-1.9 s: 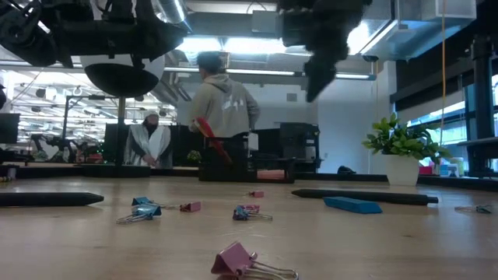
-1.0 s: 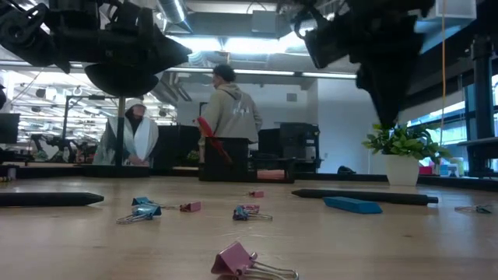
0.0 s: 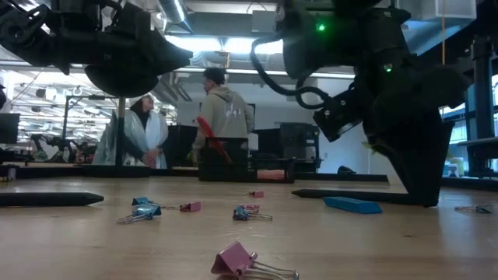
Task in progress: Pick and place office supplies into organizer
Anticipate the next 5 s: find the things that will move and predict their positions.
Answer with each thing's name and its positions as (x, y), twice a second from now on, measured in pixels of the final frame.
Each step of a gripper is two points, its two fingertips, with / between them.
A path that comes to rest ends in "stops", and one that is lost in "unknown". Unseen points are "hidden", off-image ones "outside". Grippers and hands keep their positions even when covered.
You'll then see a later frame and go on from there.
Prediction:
black pen: (365, 197) (364, 197) (363, 196) (360, 195) (313, 128) hidden (243, 13) (235, 14) (223, 15) (217, 14) (215, 14)
robot's left gripper: (191, 61)/(193, 55) (191, 59)/(193, 53) (191, 59)/(193, 53) (191, 58)/(193, 52) (198, 51)/(199, 44) (209, 35)/(210, 38) (218, 12)/(217, 27) (227, 10)/(225, 26) (227, 9)/(225, 26) (227, 11)/(225, 25) (227, 15)/(227, 18)
robot's right gripper: (437, 212)/(425, 206) (430, 219)/(421, 213) (424, 218)/(420, 214) (423, 205)/(420, 204) (357, 136)/(357, 137) (300, 61)/(302, 65) (248, 16)/(249, 23) (238, 15)/(239, 22) (229, 15)/(230, 21) (224, 7)/(225, 14) (224, 6)/(225, 13)

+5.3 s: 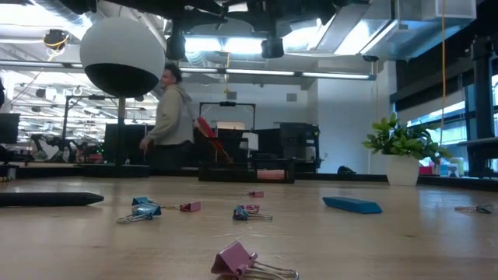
black pen: (214, 14) (219, 14) (215, 13) (223, 23) (222, 47) (232, 86) (234, 112) (232, 128) (228, 138) (225, 147) (222, 151)
robot's left gripper: (227, 15)/(227, 18) (227, 16)/(227, 19) outside/(222, 1) (221, 5)/(223, 4) (222, 33)/(224, 33) (233, 75)/(235, 75) (235, 105)/(237, 104) (235, 118)/(237, 118) (234, 118)/(238, 117) (235, 109)/(239, 108) (238, 72)/(244, 70)
robot's right gripper: (223, 5)/(224, 12) outside/(225, 22) (242, 48)/(250, 70) (247, 58)/(255, 77) (254, 71)/(264, 87) (256, 73)/(266, 89) (256, 72)/(265, 88) (256, 72)/(266, 88) (256, 72)/(265, 88) (255, 70)/(264, 87) (260, 74)/(269, 90)

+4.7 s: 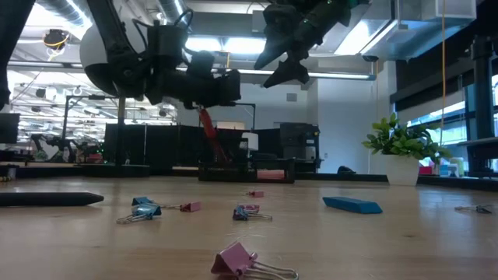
robot's left gripper: (236, 97)/(241, 95) (240, 41)/(246, 40) (218, 25)/(216, 22) (118, 66)/(106, 53) (19, 115)/(1, 80) outside outside outside outside outside outside
robot's right gripper: (255, 70)/(264, 87) (261, 75)/(270, 91) (264, 77)/(272, 93) (265, 78)/(271, 92) (262, 75)/(267, 89) (260, 74)/(265, 88) (259, 73)/(263, 86) (259, 73)/(263, 86) (252, 67)/(259, 83) stops

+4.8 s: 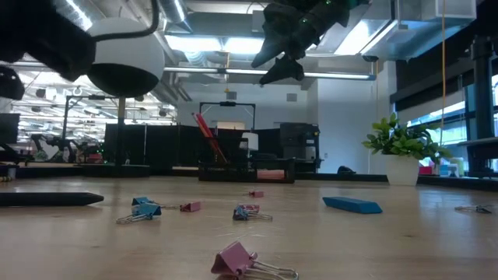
black pen: (39, 199) (40, 199) (41, 199) (42, 193) (47, 166) (51, 138) (93, 94) (153, 52) (208, 19) hidden hidden
robot's left gripper: outside outside outside outside outside outside (28, 95)/(27, 92) (136, 53)/(137, 48) (212, 27)/(214, 22) outside outside
robot's right gripper: (252, 67)/(260, 83) (252, 67)/(260, 83) (252, 67)/(260, 83) (252, 67)/(260, 83) (252, 67)/(260, 83) (252, 67)/(260, 83) (246, 37)/(242, 50) (238, 12)/(233, 8) (249, 11)/outside (250, 13)/outside (244, 5)/outside

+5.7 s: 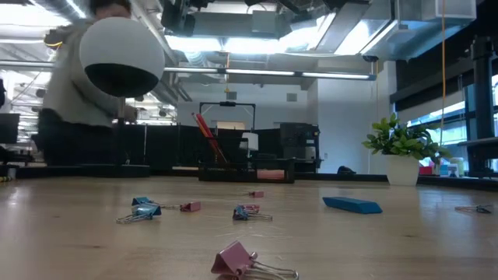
black pen: (283, 2) (283, 2) (271, 10) (256, 19) (240, 28) (226, 66) (223, 104) (219, 136) (219, 149) stops
robot's left gripper: outside outside outside (218, 18)/outside (195, 15)/(202, 2) (181, 16)/(185, 3) (174, 22)/(178, 11) (173, 27)/(178, 17) stops
robot's right gripper: (245, 5)/(243, 1) (245, 4)/(242, 0) (245, 7)/(243, 3) (239, 24)/(239, 23) (215, 14)/(216, 15) (207, 59)/(208, 60) (207, 96)/(209, 97) (209, 121)/(211, 122) (213, 130)/(215, 131) (213, 130)/(215, 131) (212, 117)/(218, 119)

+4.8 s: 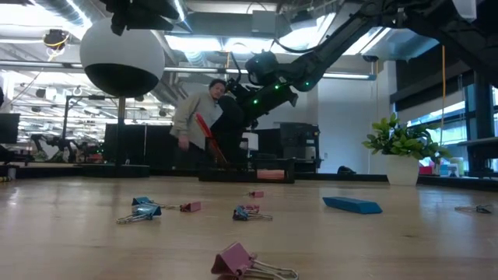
robot's left gripper: (173, 27)/(178, 18) (171, 28)/(177, 19) (165, 53)/(168, 43) (74, 118)/(86, 113) (44, 138)/(57, 142) (16, 148)/(20, 156) (6, 151)/outside outside outside outside outside
robot's right gripper: (211, 130)/(216, 130) (224, 88)/(231, 92) (262, 97)/(267, 103) (262, 98)/(267, 104) (254, 93)/(259, 98) stops

